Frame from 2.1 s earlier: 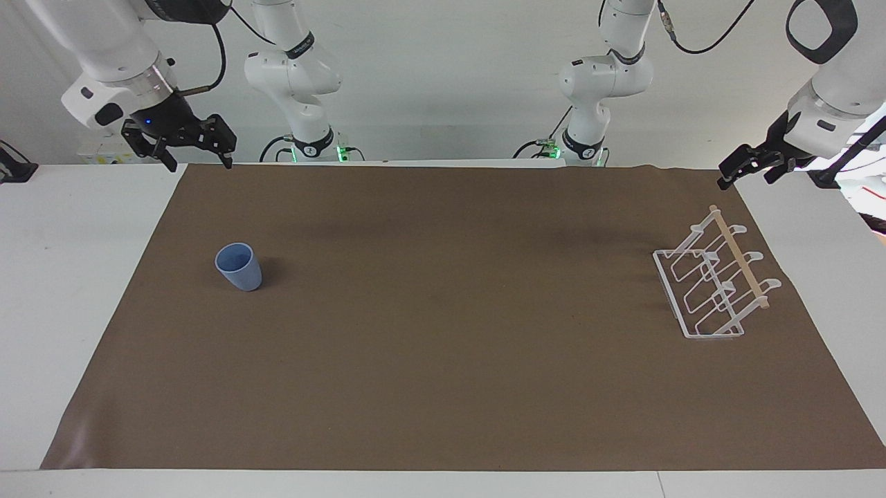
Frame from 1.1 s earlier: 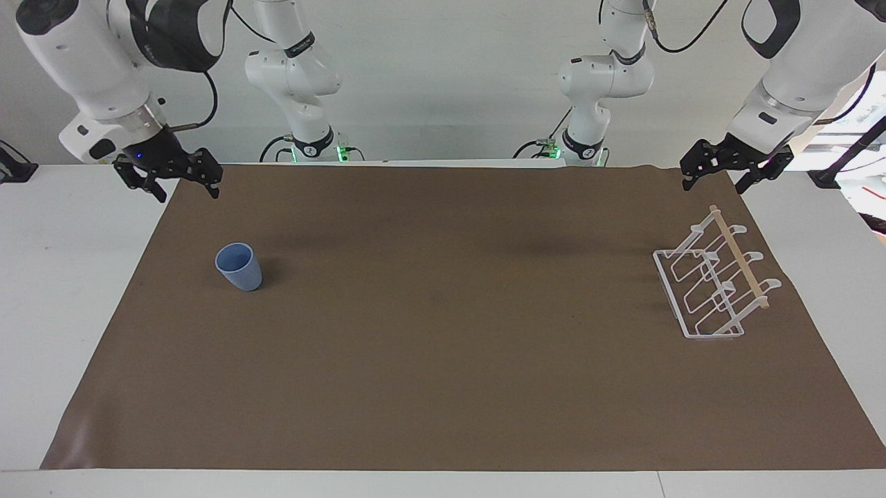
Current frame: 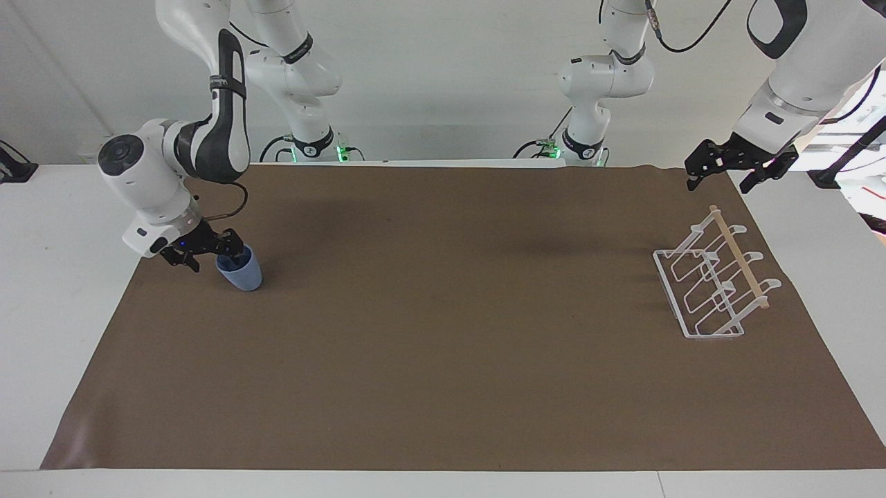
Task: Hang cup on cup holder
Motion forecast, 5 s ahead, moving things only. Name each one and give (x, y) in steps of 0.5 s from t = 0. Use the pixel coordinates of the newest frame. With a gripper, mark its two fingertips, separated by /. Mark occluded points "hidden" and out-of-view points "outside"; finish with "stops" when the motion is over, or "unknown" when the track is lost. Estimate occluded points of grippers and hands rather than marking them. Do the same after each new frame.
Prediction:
blue plastic cup: (239, 266) (242, 264) (278, 242) (360, 213) (438, 195) (493, 184) (509, 180) (525, 177) (525, 178) (526, 181) (559, 196)
robot's left gripper: (693, 186)/(743, 187) (693, 186)/(743, 187) (693, 186)/(743, 187) (693, 186)/(742, 187) (687, 187)/(731, 180) (617, 185)/(636, 158) (556, 171)/(555, 136) (523, 187)/(519, 153) (521, 207)/(517, 177) (519, 206)/(516, 178) (562, 222)/(553, 194)
robot's right gripper: (201, 269)/(237, 263) (223, 269)/(226, 268) (252, 251)/(254, 250) (336, 225)/(337, 224) (442, 204)/(443, 202) (475, 193)/(476, 192) (491, 190)/(492, 189) (506, 187)/(507, 186) (505, 189)/(506, 188) (502, 192)/(509, 186) (442, 222)/(464, 200)

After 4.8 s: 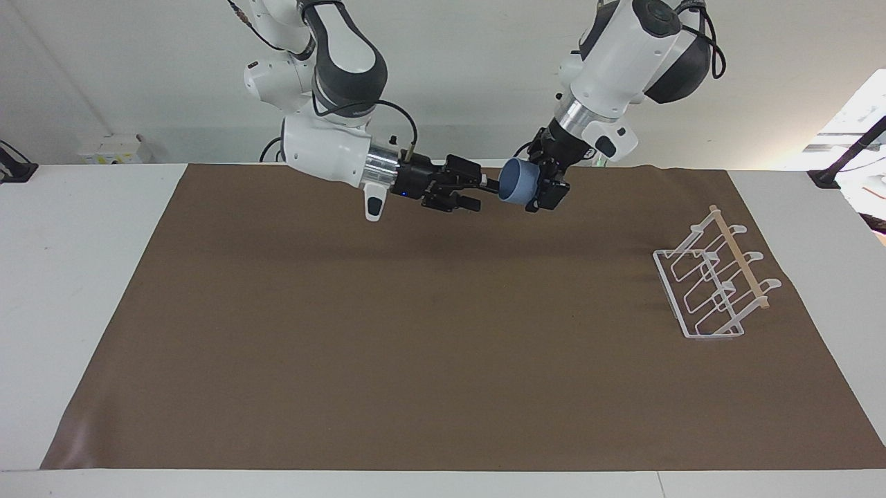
blue plastic cup: (529, 184) (604, 214) (673, 243) (730, 271) (740, 273) (742, 273) (735, 279) (719, 287) (714, 293) stops
robot's left gripper: (528, 209)/(523, 181) (626, 239)/(617, 211) (707, 280)/(703, 247) (737, 294)/(737, 259) (752, 294)/(750, 258) (767, 292)/(763, 256) (750, 298)/(747, 264) (748, 306)/(743, 263) (732, 306)/(730, 263) (719, 294)/(738, 254) (693, 261)/(730, 234)
robot's right gripper: (483, 204)/(500, 188) (360, 251)/(391, 234) (234, 249)/(279, 242) (156, 165)/(210, 166) (163, 167)/(216, 168) (156, 160)/(208, 162) stops

